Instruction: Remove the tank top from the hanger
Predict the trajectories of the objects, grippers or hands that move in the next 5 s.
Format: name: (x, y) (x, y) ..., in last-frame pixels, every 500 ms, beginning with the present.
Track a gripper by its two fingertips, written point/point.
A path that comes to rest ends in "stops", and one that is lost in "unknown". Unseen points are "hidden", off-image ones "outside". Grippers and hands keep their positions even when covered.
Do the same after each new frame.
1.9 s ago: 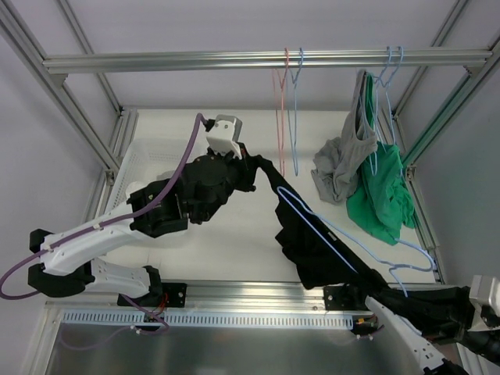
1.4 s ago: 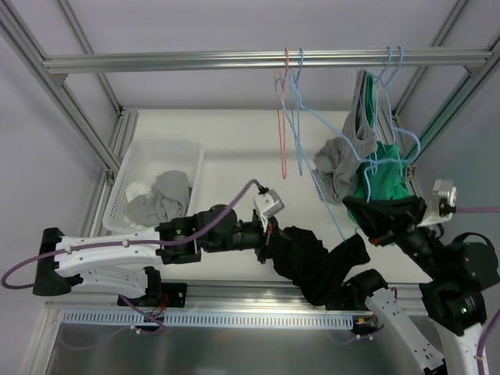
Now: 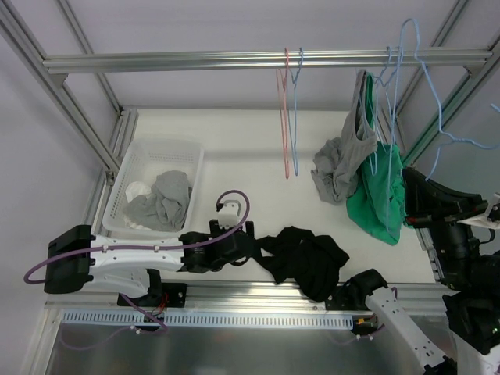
black tank top: (305, 261) (305, 261) (305, 261) (305, 261) (305, 261) (306, 261) (283, 244) (216, 196) (162, 149) (155, 180) (153, 186)
blue wire hanger: (423, 131) (361, 171) (336, 141) (315, 116) (307, 113) stops
robot's left gripper: (232, 238)/(255, 240) (220, 219)/(247, 225) (224, 228)/(250, 238) (223, 230)/(249, 240) (257, 233)/(282, 248) (304, 250)/(326, 269) (288, 257)/(289, 258) (208, 183)/(210, 183) (145, 132)/(147, 131) (149, 166)/(151, 165) (132, 172)/(155, 152)
robot's right gripper: (406, 167)/(406, 167) (361, 191)/(361, 191) (337, 125)/(337, 125) (314, 124)/(314, 124) (311, 146)/(344, 141) (373, 204)/(406, 195) (378, 240)/(405, 223) (376, 243)/(403, 225) (375, 242)/(402, 225) (363, 241)/(389, 223) (358, 225)/(388, 213)

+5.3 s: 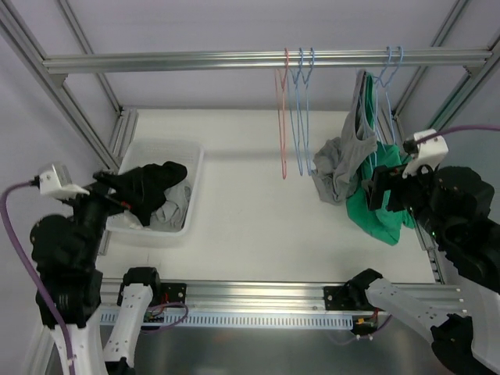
gray tank top: (344, 153) (344, 153) (342, 153) (339, 151) (338, 156) (344, 195) (350, 236) (348, 238) (344, 238) (329, 231) (316, 246)
blue wire hanger: (374, 111) (374, 111) (368, 109) (360, 100) (359, 128) (369, 193) (390, 231) (388, 234) (381, 236) (365, 248) (361, 250)
robot's left gripper: (111, 175)/(140, 165) (147, 214)/(174, 215) (149, 215)/(175, 216) (151, 214)/(177, 216) (170, 200)/(191, 207) (241, 176)/(256, 204) (329, 172)/(351, 200) (348, 173)/(361, 190) (353, 179)/(353, 180) (287, 155)/(288, 156) (272, 165)/(273, 165)
robot's right gripper: (364, 180)/(395, 173) (364, 126)/(384, 123) (364, 118)/(367, 117) (359, 113)/(359, 113) (363, 129)/(363, 129) (375, 207)/(375, 207) (398, 257)/(398, 257) (397, 263)/(397, 263) (390, 259)/(390, 259) (383, 271)/(383, 271) (393, 287)/(393, 287)

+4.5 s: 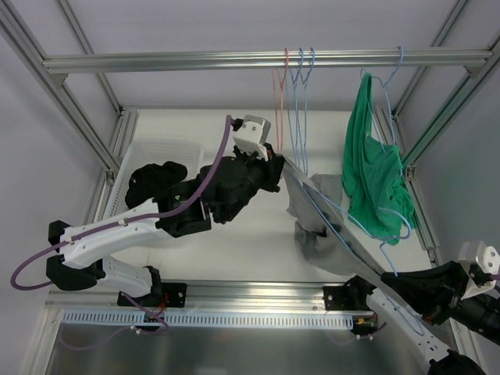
gray tank top: (328, 230) (316, 246) (314, 252) (312, 252) (305, 252) (305, 252) (305, 252) (305, 252) (305, 251) (306, 249) (259, 223)
blue wire hanger: (364, 248) (359, 244) (342, 157) (391, 130) (417, 151) (354, 145) (323, 109) (315, 111) (309, 111) stops
robot's left gripper: (284, 155)/(285, 155) (273, 168)/(274, 168) (301, 243)/(301, 244) (301, 249)/(301, 250) (261, 240)/(268, 244) (234, 228)/(260, 241) (232, 237)/(257, 252) (243, 240)/(267, 257) (298, 247)/(320, 269) (308, 263)/(312, 268) (249, 238)/(253, 239)
robot's right gripper: (383, 274)/(383, 274) (389, 282)/(389, 282) (344, 196)/(344, 196) (378, 177)/(378, 177) (402, 199)/(402, 199) (353, 158)/(353, 158) (322, 113)/(322, 113) (316, 121)/(324, 120) (344, 165)/(378, 158) (369, 226)/(400, 209) (369, 243)/(397, 222)

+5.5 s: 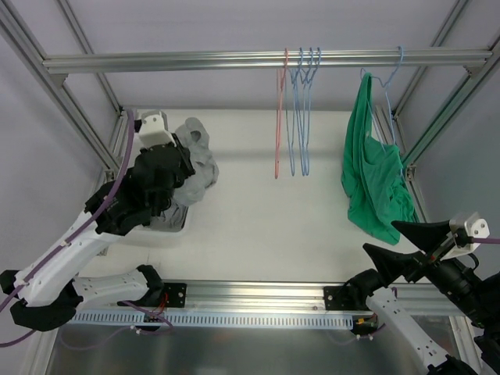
gray tank top: (191, 162) (167, 164) (165, 193) (164, 198) stops
green tank top: (375, 177) (375, 177) (375, 177) (375, 177) (375, 177) (375, 177) (373, 175) (364, 169) (362, 185) (363, 216) (367, 231)
blue wire hanger: (386, 111) (386, 111) (386, 111) (386, 111) (386, 111) (386, 111) (384, 110) (379, 102) (380, 156) (383, 218) (391, 243)
robot's left gripper: (181, 151)/(186, 150) (155, 150)/(160, 148) (160, 194)/(163, 192) (146, 195)/(158, 185) (151, 176)/(176, 165) (174, 219)/(195, 225) (175, 220)/(196, 226) (176, 220)/(196, 226) (193, 191)/(210, 201) (311, 176)/(331, 210) (349, 178)/(351, 182)
robot's right gripper: (365, 242)/(393, 221) (362, 240)/(389, 220) (350, 237)/(375, 217) (349, 238)/(373, 218) (358, 188)/(393, 179) (380, 127)/(408, 125) (377, 124)/(377, 124) (374, 116)/(374, 116) (372, 174)/(372, 174) (380, 251)/(380, 251) (386, 265)/(386, 265)

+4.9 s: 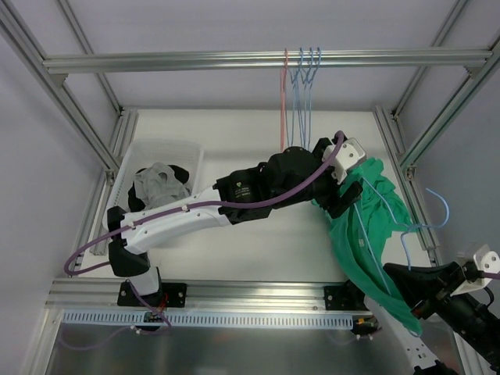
green tank top: (367, 230) (361, 233) (344, 238) (322, 247) (317, 248) stops
blue wire hanger: (392, 242) (389, 252) (391, 282) (333, 151) (434, 118) (410, 151) (350, 145) (331, 111) (324, 112) (316, 111) (314, 111)
robot's left gripper: (342, 170)/(360, 196) (323, 160)/(324, 161) (259, 159)/(260, 160) (263, 238)/(263, 238) (253, 241)/(254, 242) (229, 229)/(235, 231) (220, 225)/(245, 236) (215, 230)/(239, 242) (223, 236)/(247, 250) (269, 236)/(292, 256) (289, 246)/(307, 268)
robot's right gripper: (386, 263)/(386, 263) (387, 270)/(387, 270) (397, 309)/(397, 309) (328, 192)/(328, 192) (396, 160)/(396, 160) (376, 197)/(376, 197) (339, 152)/(339, 152) (322, 119)/(322, 119) (312, 130)/(318, 129) (345, 169)/(378, 166) (367, 228)/(399, 216)

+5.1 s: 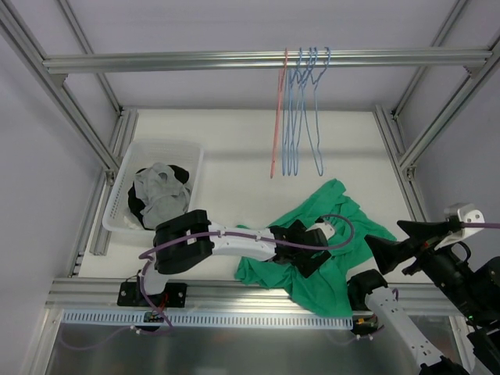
green tank top: (314, 248) (299, 237) (237, 203) (173, 151) (159, 176) (158, 184) stops
blue wire hanger: (297, 111) (308, 111) (304, 111) (302, 111) (307, 111) (299, 111) (301, 111) stops
blue wire hanger: (302, 111) (314, 111) (310, 111) (307, 111) (313, 111) (304, 111) stops
robot's left gripper: (291, 246)/(309, 266) (266, 246)/(267, 247) (221, 177)/(222, 178) (143, 115)/(144, 115) (139, 143)/(141, 142) (149, 164)/(150, 163) (151, 173)/(154, 170) (120, 152)/(146, 134) (106, 215)/(141, 209) (127, 243)/(158, 239) (130, 242)/(161, 240)
robot's right gripper: (367, 234)/(399, 221) (375, 256)/(405, 236) (369, 252)/(399, 233) (370, 249)/(399, 230) (367, 248)/(396, 229) (359, 247)/(386, 228) (359, 256)/(385, 234) (357, 252)/(384, 232) (374, 228)/(410, 227) (372, 236)/(407, 234) (370, 232)/(405, 232)

